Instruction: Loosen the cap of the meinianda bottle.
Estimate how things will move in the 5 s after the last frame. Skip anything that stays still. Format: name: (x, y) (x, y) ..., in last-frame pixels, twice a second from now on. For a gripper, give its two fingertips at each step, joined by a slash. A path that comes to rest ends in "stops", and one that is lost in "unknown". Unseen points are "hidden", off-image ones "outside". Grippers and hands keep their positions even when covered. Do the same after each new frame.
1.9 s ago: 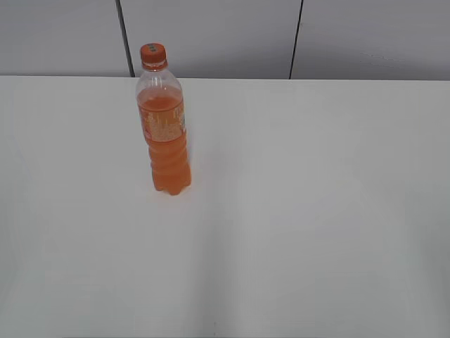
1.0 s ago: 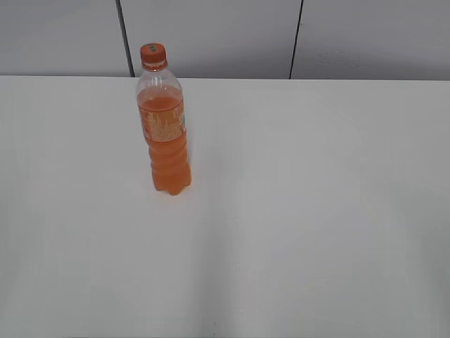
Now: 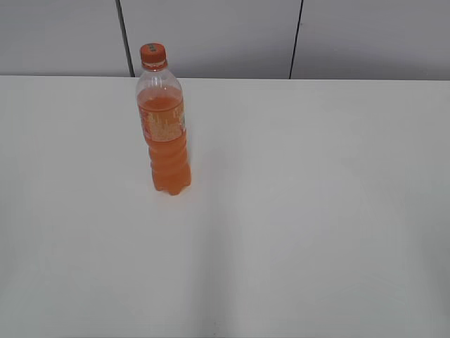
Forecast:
robot's left gripper: outside outside outside outside outside outside/(9, 58) (5, 82)/(33, 87) (63, 111)/(83, 121) (85, 145)/(98, 163) (101, 135)/(115, 158) (140, 142)/(154, 164)

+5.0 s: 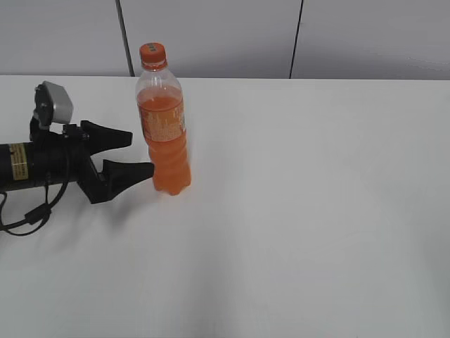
robot's left gripper: (137, 142)/(151, 164) (166, 133)/(180, 158) (174, 135)/(187, 156) (176, 138)/(186, 154) (176, 139)/(186, 154) (177, 139)/(186, 155) (177, 140)/(186, 156) (178, 141)/(187, 157) stops
robot's right gripper: outside outside outside outside outside outside outside outside (390, 13)/(423, 12) (211, 12)/(243, 7) (144, 36)/(178, 28)

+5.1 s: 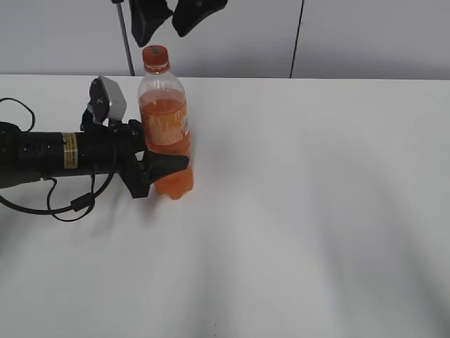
robot's right gripper: (144, 39)/(177, 31) (148, 55)/(179, 46) (144, 57)/(173, 49) (149, 55)/(166, 49) (142, 57)/(169, 48) (142, 67)/(170, 57) (145, 66)/(166, 58) (153, 68)/(159, 52) (157, 70)/(149, 51) (149, 45)/(144, 25) outside

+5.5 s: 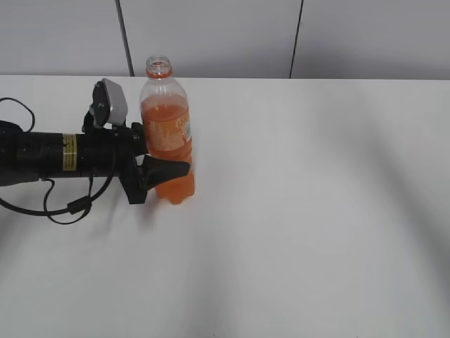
orange bottle cap: hidden (433, 123) (408, 150) (385, 161) (374, 171) (362, 180) stops
robot's left gripper: (182, 149)/(189, 166) (183, 149)/(189, 166) (183, 150)/(190, 167) (183, 150)/(190, 167) (183, 150)/(190, 167) (183, 150)/(190, 167) (183, 148)/(192, 173) (164, 154)/(170, 181) (114, 155)/(117, 183) outside/(30, 99) outside
robot's right gripper: outside (426, 107)/(446, 108) (391, 160)/(408, 161) (367, 169)/(382, 169) (363, 173)/(379, 173) (353, 174)/(389, 176) (356, 174)/(390, 176) (360, 160)/(396, 162) (371, 122)/(408, 123) (391, 45)/(431, 42) (415, 11)/outside

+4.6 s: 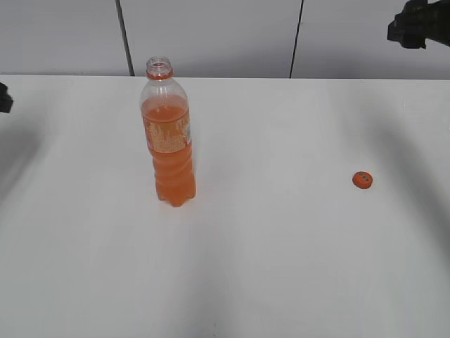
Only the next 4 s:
robot's left gripper: outside/(1, 96) outside outside outside outside outside stops
robot's right gripper: (393, 35)/(433, 32) (425, 3)/outside outside outside outside outside stops

